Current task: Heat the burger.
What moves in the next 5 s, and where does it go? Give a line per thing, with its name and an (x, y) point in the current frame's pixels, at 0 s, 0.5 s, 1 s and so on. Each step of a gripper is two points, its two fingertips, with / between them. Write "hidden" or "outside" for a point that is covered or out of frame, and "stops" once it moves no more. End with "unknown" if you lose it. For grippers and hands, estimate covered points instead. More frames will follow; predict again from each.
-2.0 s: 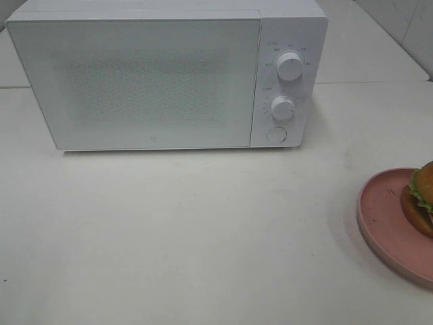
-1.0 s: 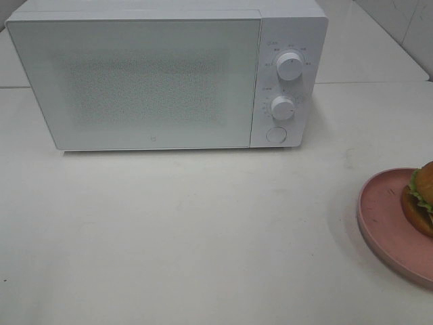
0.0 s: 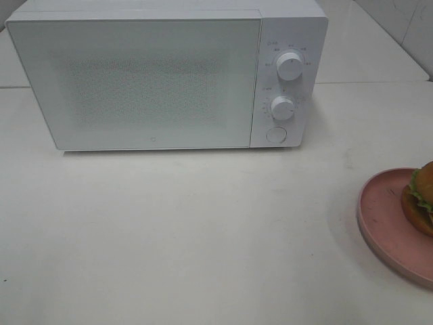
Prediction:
black robot gripper: outside (399, 83)/(402, 76) (361, 103)/(364, 95) (333, 118)/(338, 111) (301, 138)/(307, 135) (287, 146)/(293, 144) (292, 150)/(296, 147) (297, 160)/(300, 155) (294, 175)/(296, 170) (284, 162)/(285, 157) (276, 148)/(277, 144)

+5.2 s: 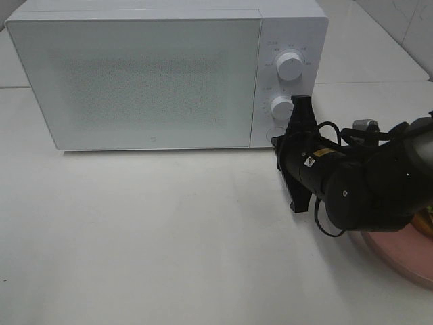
white microwave door: (144, 84) (144, 84) (144, 84) (141, 89) (123, 111) (105, 134) (83, 151) (73, 156) stops
black robot gripper: (273, 143)/(275, 139) (273, 136)/(274, 132) (270, 135)/(272, 131) (272, 134)/(274, 130) (271, 135)/(273, 131) (270, 135)/(272, 131) (273, 134)/(274, 130) (278, 137)/(280, 133) (277, 147)/(279, 143) (296, 173)/(300, 172) (327, 200)/(332, 199)

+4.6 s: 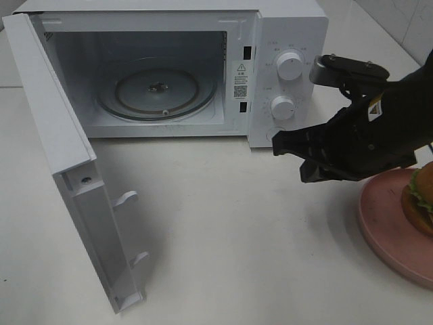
pink plate: (432, 228) (432, 228) (432, 228) (432, 228) (432, 228) (432, 228) (432, 228) (432, 228) (432, 226) (432, 221) (432, 212)
burger: (432, 200) (432, 200) (432, 200) (432, 200) (432, 200) (432, 200) (432, 200) (432, 200) (432, 198) (432, 194) (432, 186)
black robot gripper: (302, 179)/(306, 179) (333, 205)/(338, 204) (353, 221)/(359, 220) (349, 230)/(370, 220) (344, 246)/(390, 224) (348, 256)/(401, 230) (350, 259)/(401, 235) (366, 255)/(388, 242) (373, 253)/(387, 244) (382, 252)/(394, 242) (386, 248)/(398, 238)

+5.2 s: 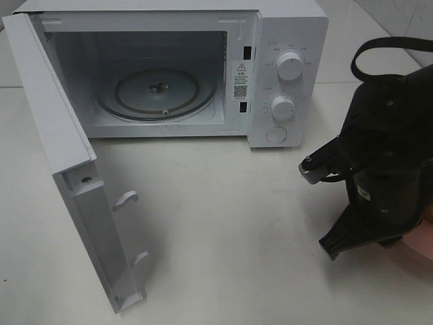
pink plate: (432, 209) (432, 214) (432, 220) (397, 217) (359, 210) (319, 193) (274, 178) (255, 159) (230, 159) (208, 155) (202, 144)
burger: (432, 183) hidden hidden (405, 174) (357, 168) (298, 147) (250, 138) (234, 124) (208, 129) (189, 127) (182, 116)
black robot gripper: (386, 246)/(398, 236) (388, 259)/(400, 247) (391, 271)/(402, 259) (362, 274)/(370, 260) (344, 270)/(350, 255) (319, 252)/(324, 237) (291, 234)/(295, 219) (279, 206)/(284, 191) (264, 194)/(269, 180) (250, 183)/(254, 169) (243, 170)/(248, 157)

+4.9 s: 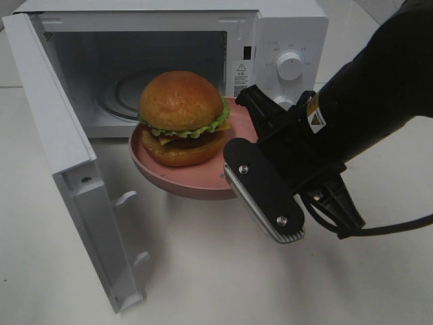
pink plate: (203, 146) (198, 134) (183, 130) (162, 121) (153, 107) (146, 98) (145, 94) (147, 93) stops
burger: (183, 118) (179, 106) (164, 104) (143, 97) (134, 85) (129, 73) (130, 69) (133, 70) (137, 71) stops
black robot gripper: (244, 173)/(249, 159) (238, 161)/(243, 148) (220, 158)/(225, 144) (194, 146)/(198, 133) (178, 131)/(182, 119) (167, 120)/(171, 110) (163, 117)/(166, 107) (161, 118)/(164, 107) (160, 121)/(163, 103) (172, 134)/(175, 88) (185, 135)/(189, 71)

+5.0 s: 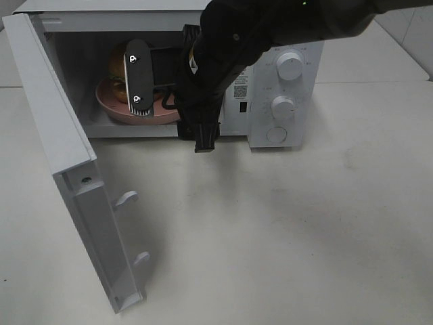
black robot gripper: (185, 135)/(189, 71) (215, 116)/(220, 54) (279, 155)/(301, 85) (343, 193)/(382, 116) outside outside outside outside outside outside outside

